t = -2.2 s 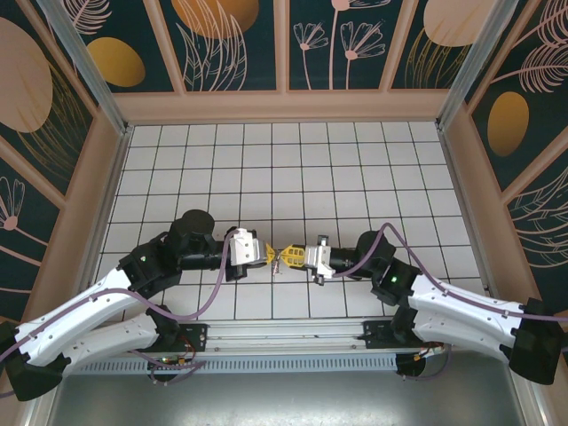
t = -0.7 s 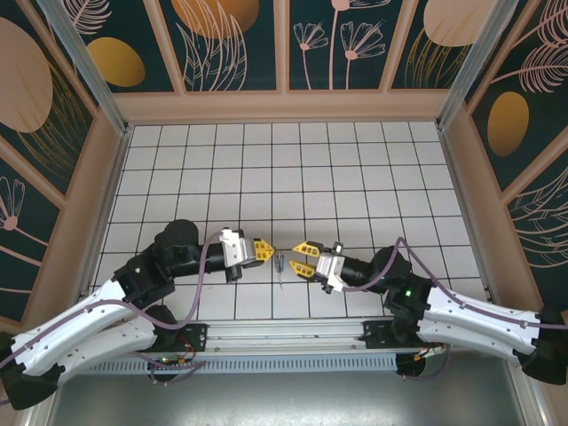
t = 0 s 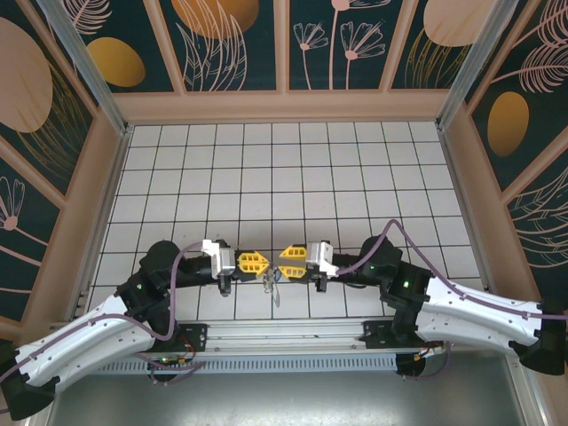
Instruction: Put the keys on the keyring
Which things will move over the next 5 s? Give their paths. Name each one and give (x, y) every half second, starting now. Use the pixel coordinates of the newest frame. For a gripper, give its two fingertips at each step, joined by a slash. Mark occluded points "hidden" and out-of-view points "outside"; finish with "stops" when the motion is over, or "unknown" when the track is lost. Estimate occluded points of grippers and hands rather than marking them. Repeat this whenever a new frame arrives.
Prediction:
metal keyring holder plate: (272, 284) (270, 283) (267, 280) (270, 278) (271, 274) (269, 263) (271, 266) (270, 270) (272, 270) (274, 270) (266, 270)
key with blue tag: (277, 275) (274, 277) (274, 275) (275, 274) (274, 270) (277, 258) (278, 261) (275, 264) stops
robot's left gripper: (269, 263)/(269, 263) (269, 265)/(269, 265) (270, 264)/(270, 264) (270, 262)/(270, 262) (268, 258)/(268, 259) (264, 233)/(267, 242) (265, 244)/(267, 255) (269, 245)/(271, 255) (269, 248)/(271, 255) (270, 255)/(270, 255) (271, 257)/(271, 257)
robot's right gripper: (279, 267)/(281, 257) (276, 269)/(277, 260) (274, 266)/(274, 266) (273, 265)/(274, 261) (272, 258)/(272, 258) (278, 247)/(278, 247) (281, 250)/(281, 249) (277, 255)/(277, 254) (276, 256)/(276, 256) (276, 257)/(277, 251) (273, 261)/(273, 254)

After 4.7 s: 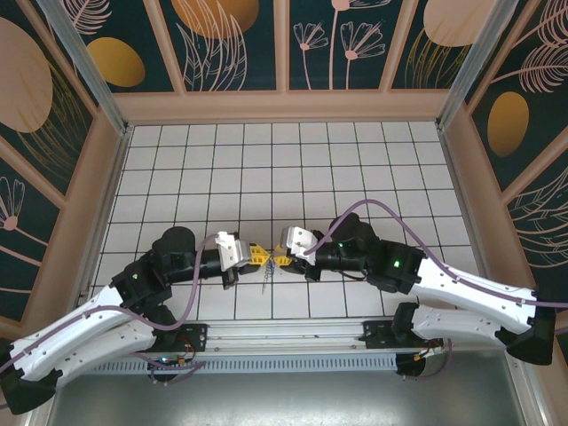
robot's left gripper: (269, 256)/(269, 256) (270, 257)/(270, 257) (268, 249)/(268, 249) (270, 256)/(270, 256) (272, 251)/(272, 251) (270, 246)/(270, 246) (269, 255)/(269, 255) (270, 247)/(271, 250) (270, 250)/(270, 250) (270, 256)/(270, 256) (270, 244)/(270, 245)
robot's right gripper: (276, 258)/(277, 251) (273, 258)/(273, 258) (273, 251)/(273, 251) (274, 256)/(274, 253) (275, 253)/(275, 253) (274, 248)/(274, 248) (273, 257)/(274, 253) (273, 252)/(273, 252) (274, 250)/(274, 250) (273, 257)/(273, 257) (273, 247)/(273, 247)

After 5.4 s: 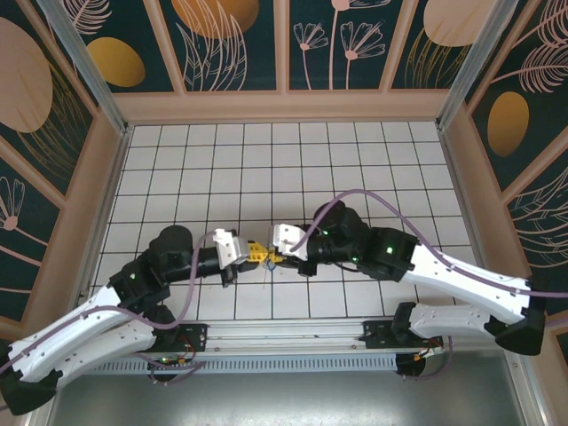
metal keyring holder plate: (267, 268) (265, 280) (273, 273) (269, 271) (265, 269) (265, 269) (268, 271) (266, 273) (263, 269) (265, 262) (268, 260)
robot's right gripper: (272, 255)/(272, 250) (271, 260)/(272, 253) (280, 263)/(281, 251) (274, 258)/(274, 256) (270, 253)/(270, 253) (270, 257)/(271, 252) (281, 257)/(281, 250) (273, 260)/(273, 253) (272, 255)/(272, 255) (269, 246)/(269, 246) (272, 250)/(273, 248)

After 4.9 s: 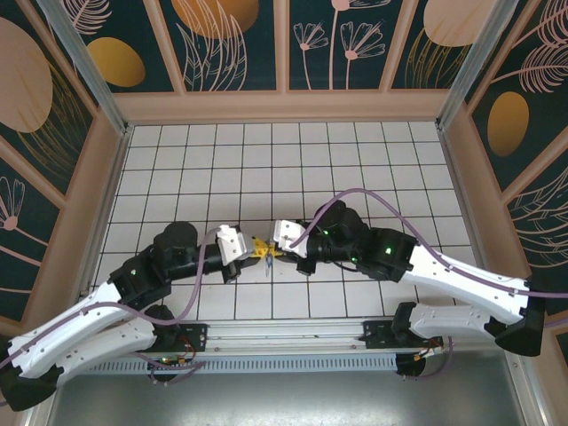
metal keyring holder plate: (267, 258) (269, 268) (268, 269) (269, 267) (267, 265) (267, 264) (270, 269) stops
robot's right gripper: (272, 248)/(272, 248) (272, 256)/(273, 249) (276, 261)/(278, 249) (271, 254)/(272, 249) (271, 249)/(271, 249) (272, 247)/(272, 247) (278, 252)/(278, 252) (275, 248)/(275, 248) (274, 237)/(275, 237) (282, 236)/(286, 228) (275, 269)/(281, 247)

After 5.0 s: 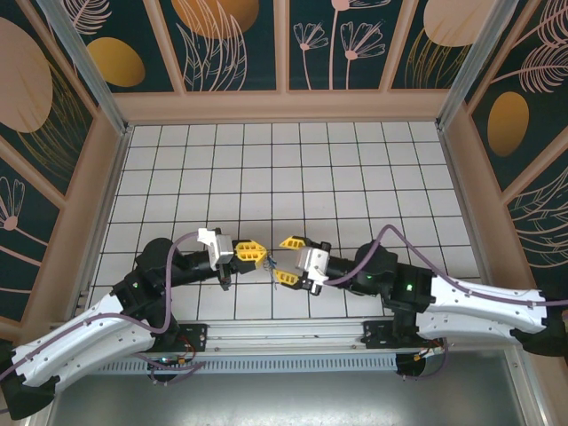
metal keyring holder plate: (270, 269) (269, 270) (270, 268) (263, 259) (260, 242) (261, 217) (268, 208) (275, 205) (279, 211) (281, 219) (281, 219)
key with blue tag: (272, 262) (272, 260) (272, 257) hidden hidden (266, 229) hidden hidden hidden (287, 254) (287, 254)
robot's left gripper: (267, 251)/(267, 251) (266, 251)/(266, 251) (266, 251)/(266, 251) (264, 250)/(264, 250) (253, 234)/(261, 254) (227, 218)/(253, 244) (213, 219)/(243, 237) (211, 219)/(242, 235) (224, 218)/(254, 232) (213, 207)/(245, 213) (158, 203)/(192, 196)
robot's right gripper: (275, 269)/(281, 246) (272, 266)/(275, 251) (271, 258)/(273, 250) (271, 251)/(271, 251) (268, 228)/(268, 227) (266, 194)/(266, 194) (268, 163)/(268, 163) (283, 215)/(283, 215) (289, 246)/(296, 242) (335, 194)/(365, 184) (382, 203)/(413, 206)

